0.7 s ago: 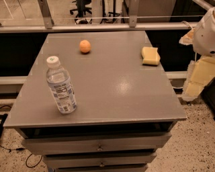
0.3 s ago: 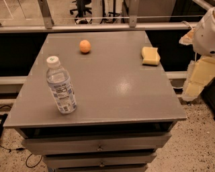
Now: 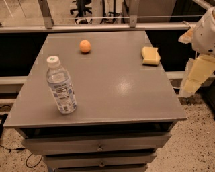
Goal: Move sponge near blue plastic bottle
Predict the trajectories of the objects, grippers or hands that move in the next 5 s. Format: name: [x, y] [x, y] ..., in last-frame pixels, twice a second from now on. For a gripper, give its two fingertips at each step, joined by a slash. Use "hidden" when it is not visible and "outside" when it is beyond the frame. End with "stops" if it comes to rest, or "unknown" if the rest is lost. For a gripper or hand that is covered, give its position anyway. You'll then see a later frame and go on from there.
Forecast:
yellow sponge: [150, 56] [150, 56] [150, 56] [150, 56] [150, 56] [150, 56] [150, 56] [148, 55] [147, 51] [138, 50] [137, 53]
robot gripper: [184, 95]/[179, 40] [173, 79]/[175, 34] [157, 70]/[167, 34] [144, 66]/[159, 37] [139, 64]/[156, 39] [139, 65]/[153, 45] [141, 65]/[150, 50] [143, 63]/[147, 53] [144, 57]/[145, 51] [137, 57]/[137, 49] [136, 59]/[136, 51]

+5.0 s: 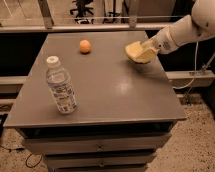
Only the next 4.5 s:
yellow sponge: [137, 53] [123, 60] [109, 68] [95, 75] [91, 80] [90, 84] [88, 89] [89, 91] stops
robot gripper: [136, 59]/[136, 51] [123, 67]/[123, 58] [110, 75]/[109, 65] [97, 83]/[95, 72] [93, 88]/[91, 76] [92, 92]/[89, 80] [90, 97]/[87, 84] [94, 103]/[91, 79] [101, 100]/[99, 69] [106, 95]/[106, 62]

